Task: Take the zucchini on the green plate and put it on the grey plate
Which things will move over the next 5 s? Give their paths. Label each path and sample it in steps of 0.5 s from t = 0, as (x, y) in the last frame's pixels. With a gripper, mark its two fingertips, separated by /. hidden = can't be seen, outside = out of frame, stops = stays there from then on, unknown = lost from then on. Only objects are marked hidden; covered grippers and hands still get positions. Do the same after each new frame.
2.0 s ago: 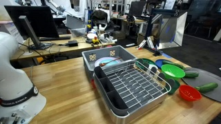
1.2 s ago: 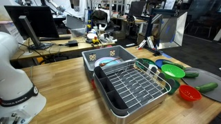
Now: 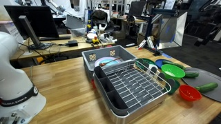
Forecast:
gripper: (202, 44)/(197, 46) (202, 44)/(197, 46) (193, 40)/(187, 41) (178, 42)/(169, 39) (174, 44)/(165, 41) (174, 44)/(165, 41) (167, 44)/(157, 40) (158, 51)/(149, 46) (154, 58)/(145, 53) stops

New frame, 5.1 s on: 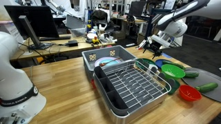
small dark green zucchini: (147, 63) (147, 63) (147, 63) (147, 63) (146, 60) (146, 57) (149, 55) (154, 58) (163, 64) (164, 65) (166, 65)
gripper: (152, 59)/(144, 54) (150, 64)/(143, 59) (151, 65)/(143, 60) (149, 65)/(144, 62) (146, 63)/(144, 61) (146, 58)/(144, 57) (150, 58)/(147, 56) (154, 60)/(151, 59) (163, 66)/(160, 65) stops

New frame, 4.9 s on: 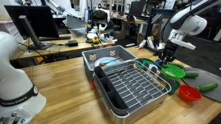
small dark green zucchini: (164, 65) (173, 66) (184, 71) (196, 73) (199, 73) (200, 73) (205, 75) (202, 78) (201, 78) (199, 76) (196, 78)
gripper: (164, 66)/(161, 65) (172, 66)/(169, 66) (183, 69)/(180, 69) (198, 73)/(194, 73) (199, 73)/(195, 73) (200, 73)/(196, 72) (207, 76)/(202, 74) (204, 80)/(200, 77) (204, 79)/(200, 77) (201, 78)/(198, 75) (198, 82)/(195, 79)

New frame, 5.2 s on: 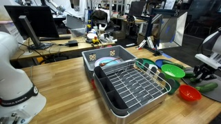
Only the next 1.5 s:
gripper: (198, 82)/(194, 79) (200, 79)/(193, 71) (210, 76)/(199, 67) (219, 78)/(205, 66)

